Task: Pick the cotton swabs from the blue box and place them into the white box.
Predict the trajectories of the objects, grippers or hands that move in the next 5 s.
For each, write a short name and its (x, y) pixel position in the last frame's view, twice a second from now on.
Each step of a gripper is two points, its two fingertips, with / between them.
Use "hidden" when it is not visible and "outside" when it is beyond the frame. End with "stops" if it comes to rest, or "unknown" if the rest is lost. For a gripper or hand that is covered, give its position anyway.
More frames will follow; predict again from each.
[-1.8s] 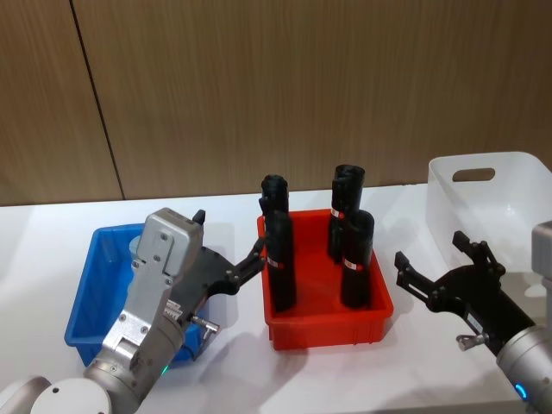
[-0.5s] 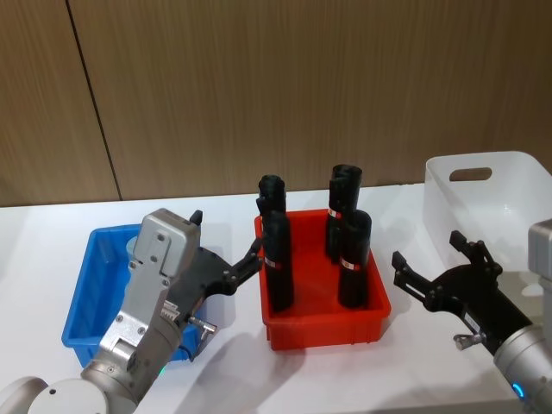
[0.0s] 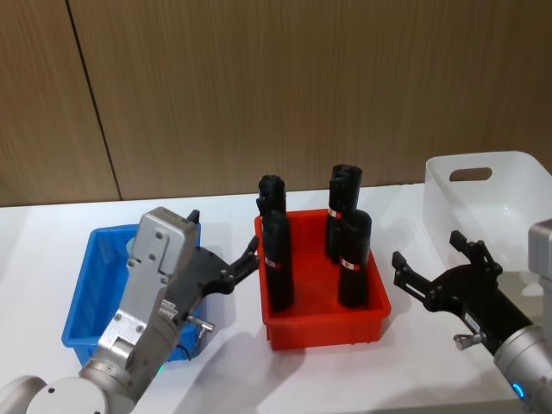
cotton swab jar with light blue lid: hidden hidden (147, 303) (147, 303) (147, 303) (147, 303) (147, 303) (146, 302) (146, 300) (164, 274) (186, 241)
robot's left gripper: (196, 220)/(252, 245) (161, 226)/(218, 244) (130, 238)/(185, 250) (125, 246)/(176, 255) (132, 258)/(181, 265) (131, 274)/(179, 279) (118, 289)/(166, 293) (117, 294)/(165, 300) (128, 290)/(160, 295) (137, 263)/(169, 272) (170, 223)/(203, 236)

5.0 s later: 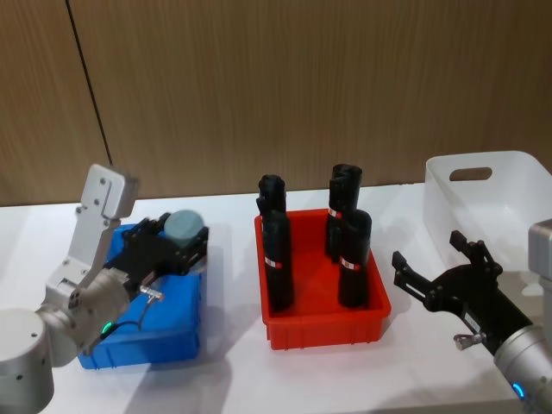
cotton swab jar with light blue lid: (186, 241) (244, 226) (296, 216) (311, 211) (327, 207) (342, 203) (344, 202) (346, 201) (347, 201) (344, 201) (338, 199)
robot's left gripper: (170, 223)/(203, 236) (224, 201)/(255, 218) (282, 190)/(309, 210) (317, 179)/(342, 199) (328, 175)/(352, 196) (331, 174)/(355, 195) stops
robot's right gripper: (396, 255)/(452, 235) (396, 255)/(452, 235) (396, 255)/(452, 235) (396, 255)/(452, 235) (386, 258)/(440, 234) (361, 255)/(411, 226) (350, 245)/(396, 218) (343, 231)/(387, 207) (331, 223)/(375, 200) (320, 219)/(355, 200) (313, 217)/(339, 201)

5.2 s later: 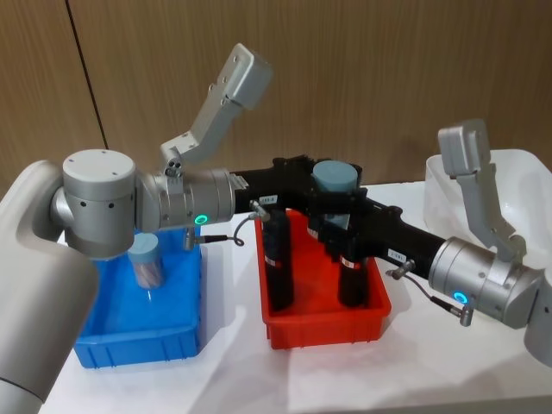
cotton swab jar with light blue lid: (336, 198) (336, 197) (354, 207) (413, 203) (484, 189) (528, 193) (542, 257) (544, 271) (546, 268) stops
robot's left gripper: (329, 170)/(360, 198) (326, 168)/(361, 199) (326, 168)/(361, 199) (326, 168)/(361, 199) (326, 168)/(361, 199) (326, 168)/(361, 199) (326, 168)/(361, 199) (326, 168)/(361, 199) (326, 168)/(361, 199) (318, 172)/(354, 204) (291, 185)/(331, 217)
robot's right gripper: (312, 216)/(338, 200) (312, 214)/(338, 198) (332, 222)/(358, 207) (392, 214)/(421, 203) (461, 200)/(493, 193) (513, 202)/(547, 197) (519, 211)/outside (517, 213)/outside (517, 212)/outside (509, 214)/outside (479, 223)/(530, 213)

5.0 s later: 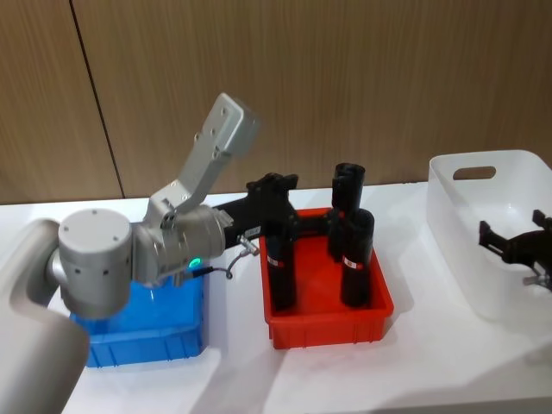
robot's left gripper: (291, 185)/(331, 217) (262, 196)/(306, 228) (235, 206)/(285, 236) (207, 217)/(261, 244) (199, 220)/(255, 246) stops
robot's right gripper: (479, 223)/(530, 213) (446, 235)/(498, 221) (414, 247)/(468, 229) (396, 255)/(452, 235) (397, 255)/(452, 235) (397, 254)/(452, 233) (392, 248)/(442, 227) (379, 234)/(422, 213) (358, 225)/(396, 204) (341, 226)/(376, 204) (330, 227)/(363, 205)

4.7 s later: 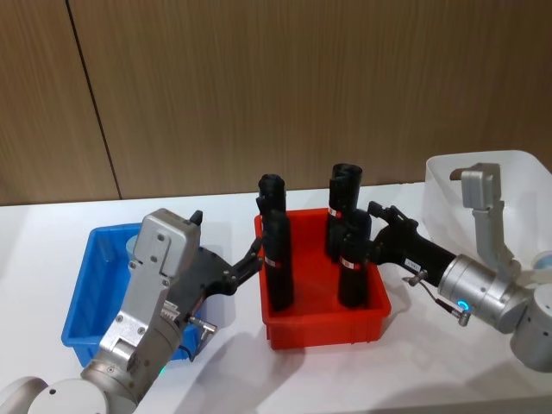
black garbage bag roll: (354, 259) (354, 259) (354, 259) (354, 259) (354, 259) (354, 259) (354, 259) (354, 259) (355, 257) (355, 254) (358, 244)
robot's right gripper: (337, 226)/(371, 204) (327, 226)/(360, 204) (326, 223)/(359, 201) (331, 216)/(364, 194) (335, 215)/(368, 192) (333, 224)/(366, 201) (333, 224)/(366, 201) (334, 223)/(367, 200) (331, 234)/(363, 211) (335, 234)/(354, 220) (338, 222)/(352, 212)

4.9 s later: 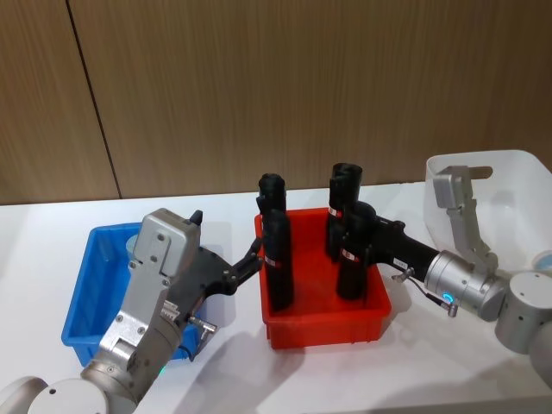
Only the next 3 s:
black garbage bag roll: (355, 251) (370, 216) (384, 182) (429, 205) (475, 228) (511, 249) (528, 262)
robot's right gripper: (337, 227)/(352, 216) (344, 194)/(357, 185) (369, 153)/(384, 144) (413, 132)/(431, 124) (475, 129)/(494, 123) (498, 135)/(542, 123) (501, 137)/outside

